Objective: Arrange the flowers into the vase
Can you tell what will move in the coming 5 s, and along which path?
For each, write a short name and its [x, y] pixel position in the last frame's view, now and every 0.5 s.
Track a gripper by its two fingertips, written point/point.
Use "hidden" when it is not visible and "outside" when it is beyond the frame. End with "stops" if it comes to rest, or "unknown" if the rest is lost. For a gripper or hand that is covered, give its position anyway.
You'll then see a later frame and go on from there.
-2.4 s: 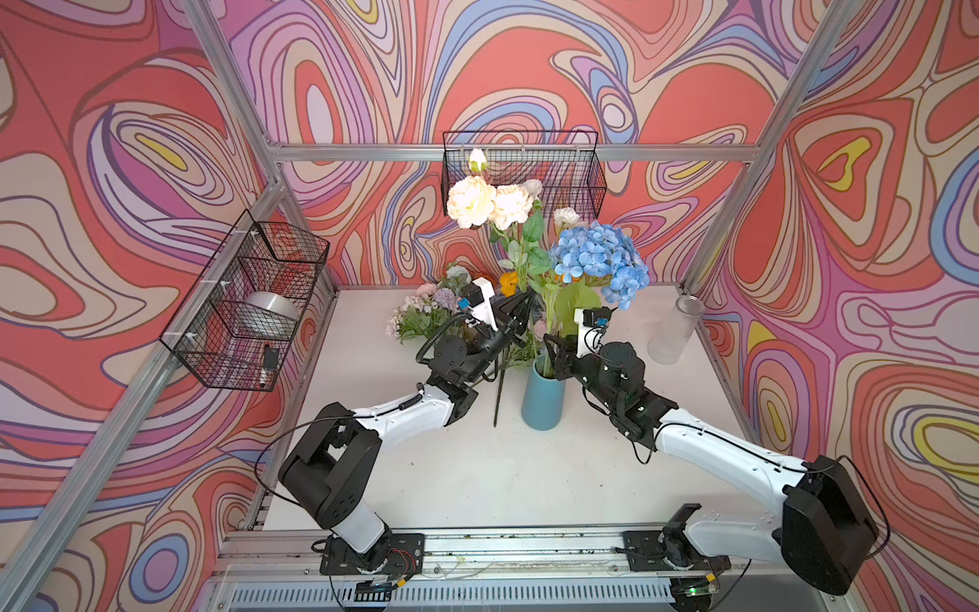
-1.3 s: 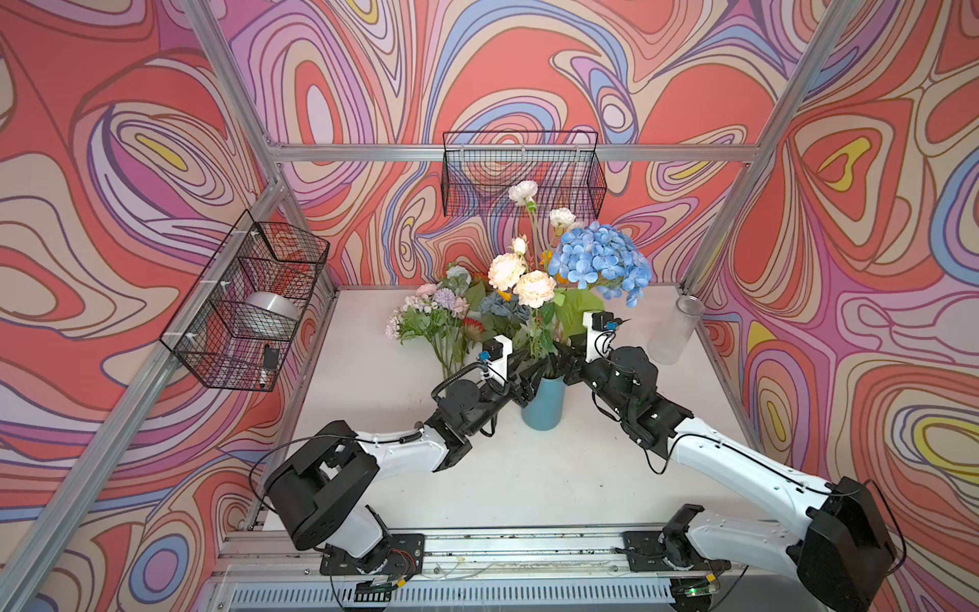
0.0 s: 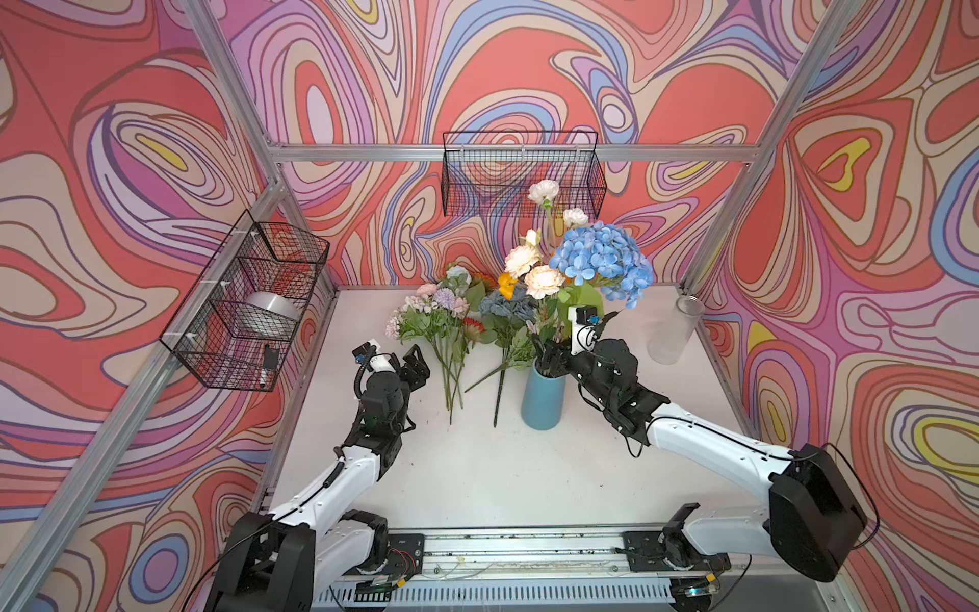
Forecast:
blue hydrangea: [593, 275] [599, 278] [600, 280] [601, 282] [601, 282] [601, 282] [603, 282] [606, 282] stops
tall white flower stem: [554, 252] [562, 253] [566, 253] [571, 254] stops
pale pink and lilac flower bunch: [425, 324] [425, 324] [425, 324] [424, 325] [414, 328] [405, 316] [430, 287] [479, 279] [512, 278] [529, 296] [526, 315]
robot's left gripper: [394, 358]/[417, 346] [398, 364]/[418, 349] [418, 354]/[434, 342] [427, 349]/[439, 340] [435, 342]/[436, 342] [418, 337]/[420, 336] [450, 311]/[452, 311] [499, 296]/[500, 296] [527, 299]/[529, 300] [540, 315]/[542, 316] [538, 337]/[540, 338]

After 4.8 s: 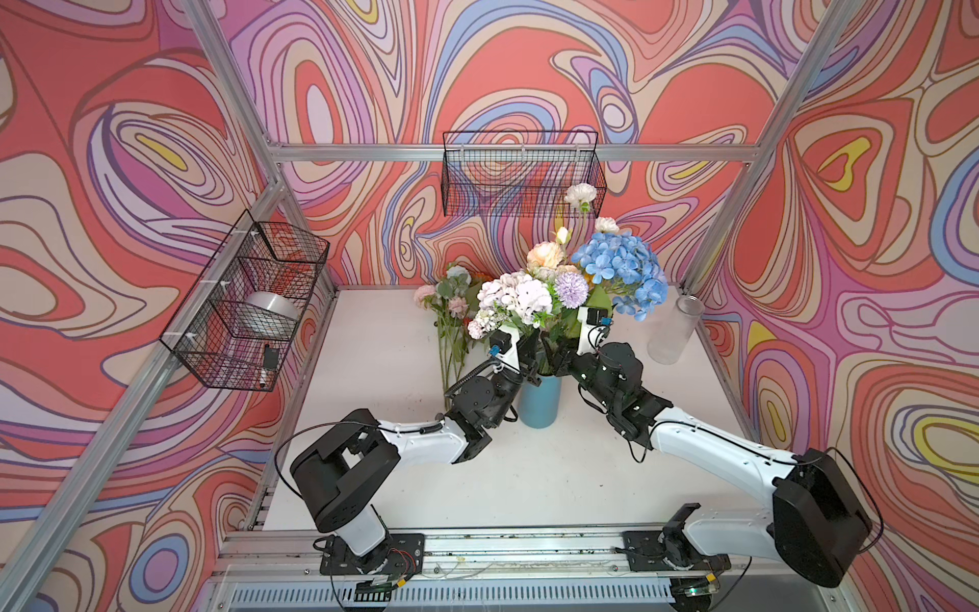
pale pink and lilac flower bunch: [528, 309] [523, 328] [522, 337] [520, 340] stops
robot's left gripper: [537, 329]/[539, 329] [536, 344]/[538, 345] [518, 357]/[546, 369] [505, 386]/[539, 404] [468, 401]/[496, 412] [412, 390]/[432, 384] [435, 332]/[446, 326] [441, 330]/[450, 325] [448, 338]/[454, 334] [451, 337]/[454, 334] [444, 329]/[445, 328]

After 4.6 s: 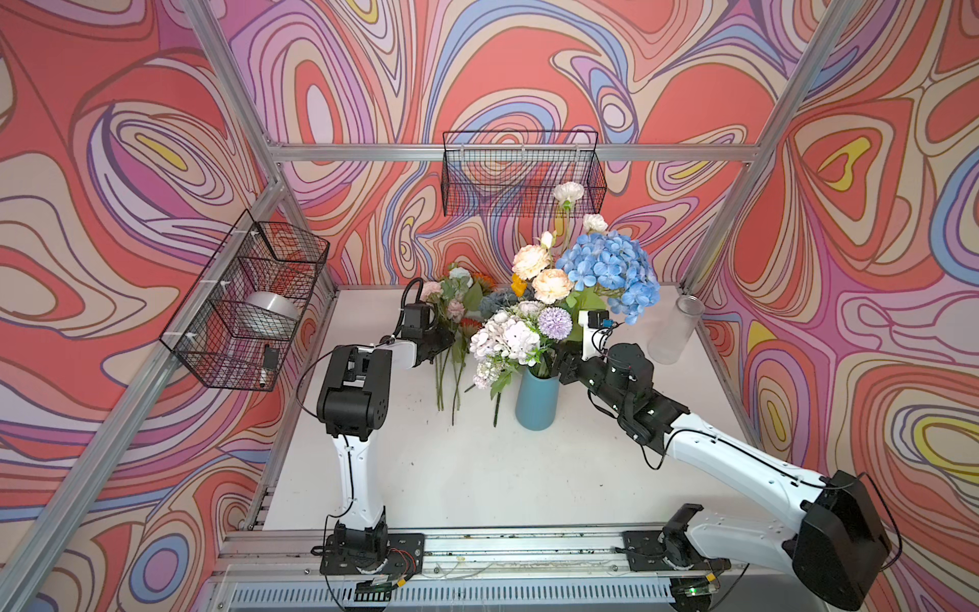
pink rose stem: [442, 327] [430, 315] [422, 309] [438, 333] [446, 351] [445, 352] [445, 352] [443, 349] [441, 346] [437, 352] [433, 360]
leafy sprig with pale blooms: [450, 318] [436, 308] [431, 297] [435, 318] [434, 333] [433, 334] [433, 334] [431, 330] [429, 327] [425, 330] [421, 335]
red flower: [463, 355] [457, 356] [460, 372] [462, 375] stops
robot's left gripper: [452, 336]/[453, 336] [441, 321]/[442, 320] [433, 314]/[434, 314] [445, 341]/[446, 340] [442, 334]/[463, 326] [413, 359]/[437, 357] [401, 364]/[421, 363] [422, 369]/[423, 368] [439, 358]/[441, 358] [414, 372]/[433, 370] [428, 371]/[449, 365]
robot's right gripper: [540, 341]/[562, 337] [540, 353]/[571, 340] [527, 362]/[558, 344] [523, 356]/[554, 337] [524, 353]/[557, 335] stops

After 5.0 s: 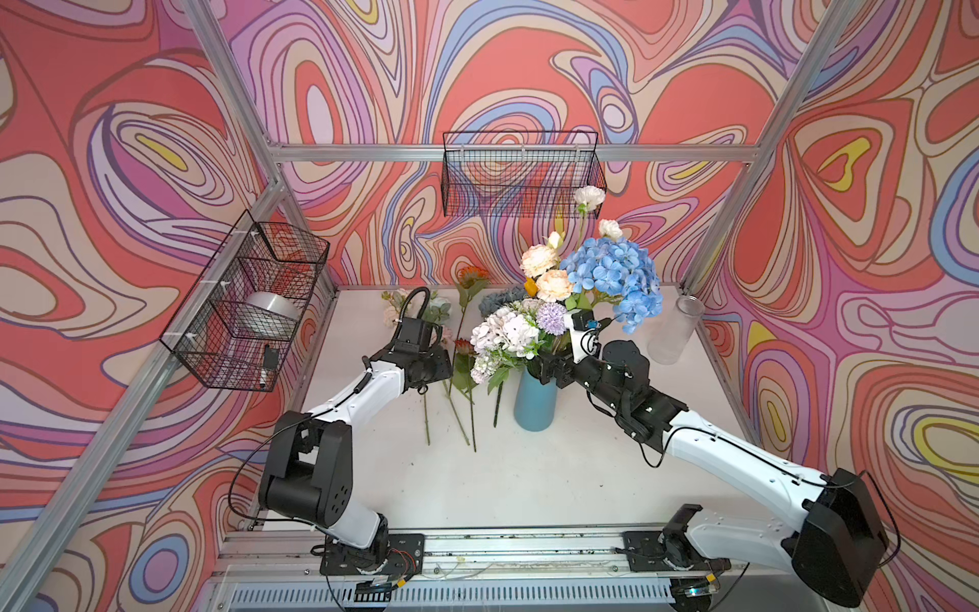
pink rose stem: [433, 360] [430, 345] [428, 331] [425, 317] [428, 305] [431, 293] [434, 291] [438, 289] [441, 288] [451, 284] [450, 281]
robot's left gripper: [428, 371]/[449, 365] [438, 388]/[457, 381] [449, 376]/[451, 376] [439, 353]/[441, 353] [449, 339]/[450, 339] [457, 335]/[458, 335] [464, 332]/[466, 332] [467, 332]/[469, 332] [471, 332]/[472, 332] [481, 326]/[483, 326] [484, 327]/[486, 328]
robot's right gripper: [528, 348]/[561, 332] [528, 348]/[561, 332] [532, 347]/[566, 332] [531, 354]/[563, 336] [527, 364]/[559, 344] [523, 349]/[556, 332] [528, 361]/[560, 343] [536, 375]/[569, 356] [529, 373]/[560, 346] [519, 367]/[548, 339] [534, 350]/[545, 343]

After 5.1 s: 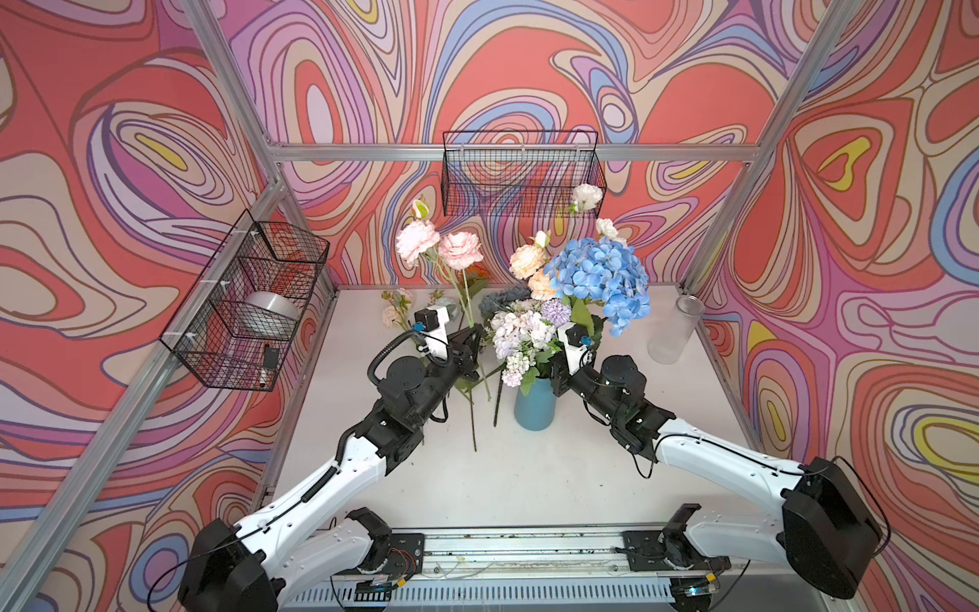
blue hydrangea: [593, 288] [602, 288] stops
pink rose stem: [450, 280] [454, 281] [458, 282] [466, 282] [473, 276] [477, 277] [479, 297] [480, 304] [509, 311] [502, 337] [500, 340]
robot's left gripper: [479, 326]/[481, 326] [487, 317]/[489, 319] [509, 317]/[511, 318] [510, 316]/[512, 317] [517, 312]/[519, 313] [518, 309]/[520, 310] [520, 335]/[521, 336] [516, 337]/[518, 338] [538, 347]/[541, 348] [525, 358]/[543, 368] [500, 355]/[517, 362]

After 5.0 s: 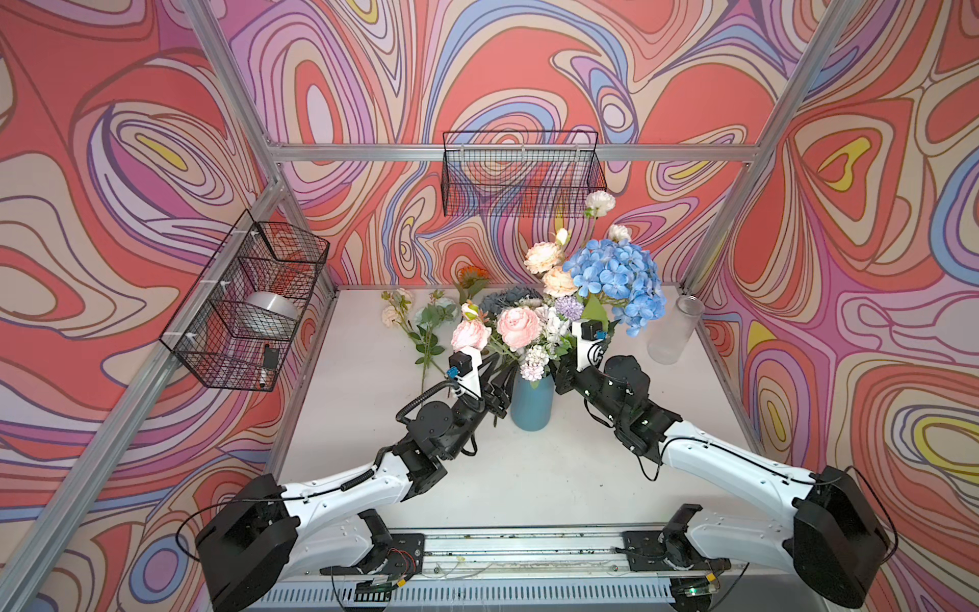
red flower: [465, 381] [465, 381] [465, 381] [465, 381] [465, 381] [465, 381] [467, 381] [456, 362] [437, 320] [468, 304] [557, 315]
robot's left gripper: [500, 354]/[517, 362] [507, 337]/[512, 339] [513, 344]/[516, 345] [473, 373]/[488, 377] [456, 403]/[469, 403] [467, 396]/[477, 395] [476, 406]/[478, 406] [466, 390]/[467, 390] [441, 364]/[442, 364] [487, 369]/[488, 369] [537, 378]/[538, 379]
robot's right gripper: [543, 347]/[551, 345] [543, 348]/[550, 345] [543, 348]/[551, 345] [536, 350]/[554, 343] [540, 360]/[566, 350] [551, 371]/[579, 362] [551, 370]/[579, 362] [554, 366]/[583, 357] [560, 361]/[588, 349] [548, 353]/[570, 331] [543, 357]/[550, 329]

